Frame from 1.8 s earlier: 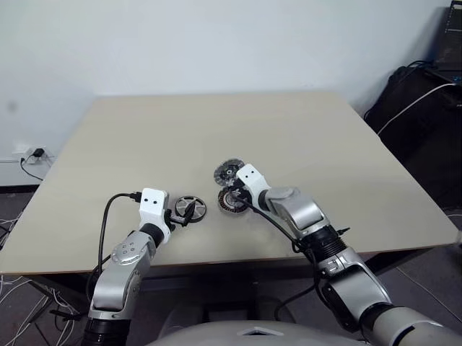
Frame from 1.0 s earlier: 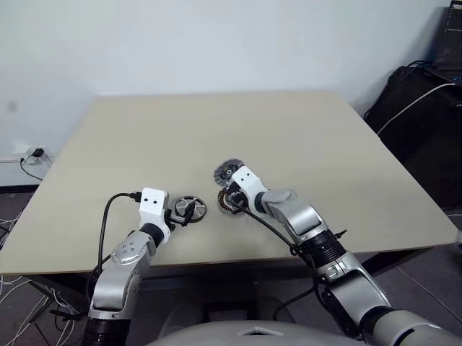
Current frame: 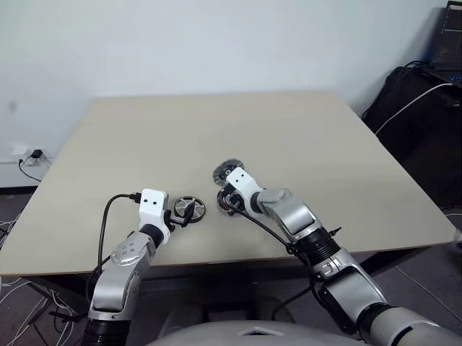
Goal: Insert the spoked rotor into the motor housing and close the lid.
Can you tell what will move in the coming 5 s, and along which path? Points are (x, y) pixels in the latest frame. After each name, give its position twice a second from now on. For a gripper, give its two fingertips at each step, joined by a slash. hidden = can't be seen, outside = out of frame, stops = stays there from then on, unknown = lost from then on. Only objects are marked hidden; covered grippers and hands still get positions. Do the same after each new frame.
spoked rotor: (191, 209) (191, 208) (192, 208) (193, 208) (193, 208) (193, 208) (194, 207) (195, 206) (192, 188) (222, 179) (244, 187)
left gripper: (162, 201)/(195, 201) (159, 200)/(188, 197) (157, 199)/(181, 193) (158, 199)/(180, 191) (156, 202)/(179, 194) (169, 204)/(183, 193) (179, 206)/(187, 197) (188, 208)/(192, 203) (189, 191)/(191, 187) (217, 183)/(219, 179) (238, 190)/(240, 186)
right gripper: (224, 193)/(227, 190) (235, 195)/(238, 192) (245, 197)/(249, 194) (236, 193)/(239, 190) (234, 195)/(237, 192) (247, 197)/(251, 194) (251, 197)/(255, 194) (252, 197)/(255, 194) (254, 203)/(258, 200) (261, 210)/(264, 207) (265, 212)/(269, 210)

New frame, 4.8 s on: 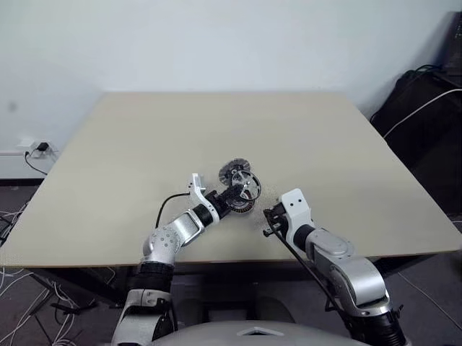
spoked rotor: (245, 185) (241, 189) (238, 192) (240, 194) (238, 197) stops
left gripper: (240, 189)/(242, 185) (235, 192)/(237, 188) (232, 195)/(234, 190) (235, 195)/(237, 189) (230, 195)/(235, 184) (205, 199)/(216, 190) (179, 203)/(197, 196) (167, 206)/(190, 201) (169, 204)/(191, 198) (170, 202)/(192, 197) (168, 200)/(190, 193)
right gripper: (265, 213)/(269, 210) (265, 212)/(269, 209) (265, 212)/(268, 209) (264, 212)/(268, 209) (264, 211)/(268, 208) (252, 203)/(255, 200) (239, 195)/(243, 192) (232, 194)/(236, 191) (231, 195)/(235, 191) (233, 198)/(235, 195) (236, 200)/(238, 196)

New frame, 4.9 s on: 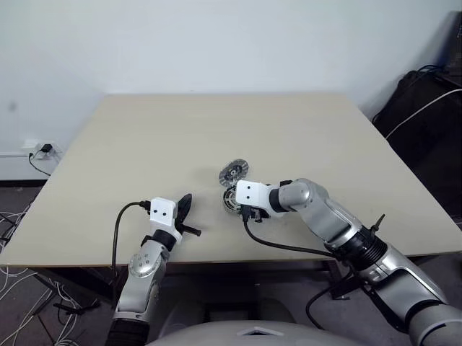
spoked rotor: (238, 197) (239, 197) (239, 197) (239, 201) (236, 211) (236, 212) (237, 212) (238, 210) (239, 207) (241, 203) (237, 200)
round motor housing: (239, 200) (240, 200) (240, 200) (240, 204) (236, 214) (236, 215) (238, 215) (238, 213) (239, 210) (241, 205) (237, 203)
round gray motor lid: (234, 173) (236, 173) (237, 174) (244, 176) (253, 186) (254, 191) (256, 192) (257, 193) (260, 192) (264, 191) (258, 189)
right gripper: (236, 200)/(238, 196) (237, 200)/(238, 196) (237, 200)/(239, 196) (235, 202)/(237, 198) (226, 207)/(230, 203) (236, 212)/(237, 207) (233, 214)/(234, 210) (232, 214)/(234, 210) (230, 208)/(232, 203) (229, 196)/(232, 193) (241, 186)/(245, 183)

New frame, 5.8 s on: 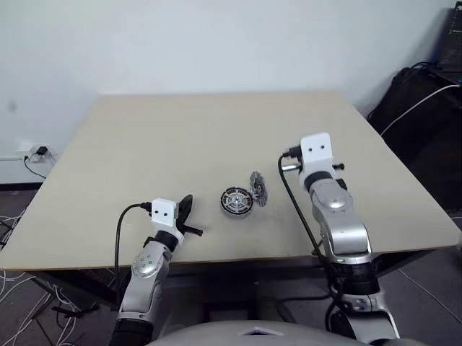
round gray motor lid: (258, 189) (255, 188) (243, 195) (237, 200) stops
left gripper: (168, 201)/(192, 195) (170, 200)/(194, 194) (170, 201)/(193, 195) (169, 202)/(192, 196) (168, 202)/(191, 196) (168, 201)/(191, 195) (168, 201)/(191, 195) (168, 201)/(191, 195) (168, 201)/(191, 195) (177, 190)/(198, 185) (207, 190)/(219, 188)
right gripper: (297, 161)/(305, 160) (267, 182)/(274, 179) (242, 190)/(247, 186) (233, 194)/(239, 188) (230, 199)/(241, 188) (228, 205)/(243, 188) stops

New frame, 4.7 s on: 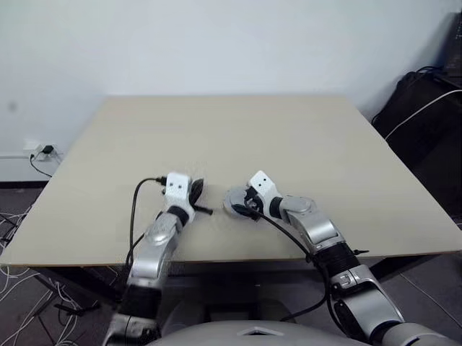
round motor housing: (239, 203) (238, 204) (239, 204) (240, 204) (243, 205) (245, 205) (245, 205) (240, 205) (236, 203) (238, 200) (243, 192)
round gray motor lid: (240, 200) (239, 200) (240, 200) (241, 201) (244, 202) (246, 202) (245, 202) (241, 201) (236, 199) (238, 195) (243, 188)
left gripper: (183, 183)/(203, 179) (223, 195)/(230, 194) (224, 197)/(229, 196) (225, 198)/(230, 198) (227, 201)/(233, 201) (228, 202)/(234, 202) (228, 202)/(234, 202) (223, 201)/(229, 201) (219, 200)/(224, 200) (217, 195)/(223, 192) (196, 202)/(198, 197)
right gripper: (232, 205)/(246, 189) (230, 206)/(245, 189) (231, 206)/(246, 189) (230, 209)/(248, 189) (250, 232)/(271, 213) (251, 216)/(264, 211) (243, 198)/(246, 208) (240, 203)/(244, 211) (238, 206)/(243, 213) (240, 203)/(245, 210) (246, 195)/(250, 204)

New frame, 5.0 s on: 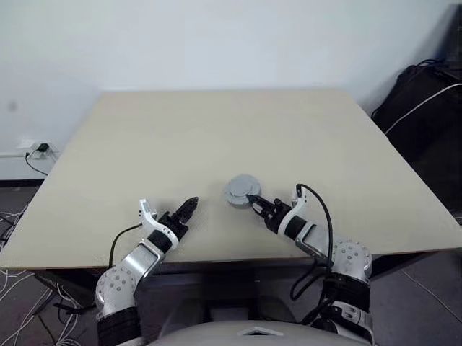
round motor housing: (243, 192) (229, 194) (214, 202) (207, 199) (188, 167) (189, 162) (183, 176) (180, 182) (186, 181) stops
round gray motor lid: (243, 188) (229, 190) (214, 198) (207, 195) (188, 163) (189, 159) (183, 173) (180, 179) (186, 177) stops
left gripper: (196, 202)/(198, 197) (204, 204)/(207, 195) (211, 204)/(214, 193) (210, 199)/(212, 191) (191, 166)/(193, 159) (192, 161)/(195, 154) (185, 172)/(193, 166) (160, 210)/(181, 203) (139, 213)/(168, 212) (141, 206)/(171, 205) (140, 204)/(171, 204)
right gripper: (246, 195)/(250, 204) (235, 197)/(240, 206) (222, 203)/(229, 213) (230, 204)/(240, 209) (240, 216)/(263, 201) (244, 215)/(269, 200) (245, 215)/(270, 203) (271, 203)/(301, 202) (301, 214)/(335, 221) stops

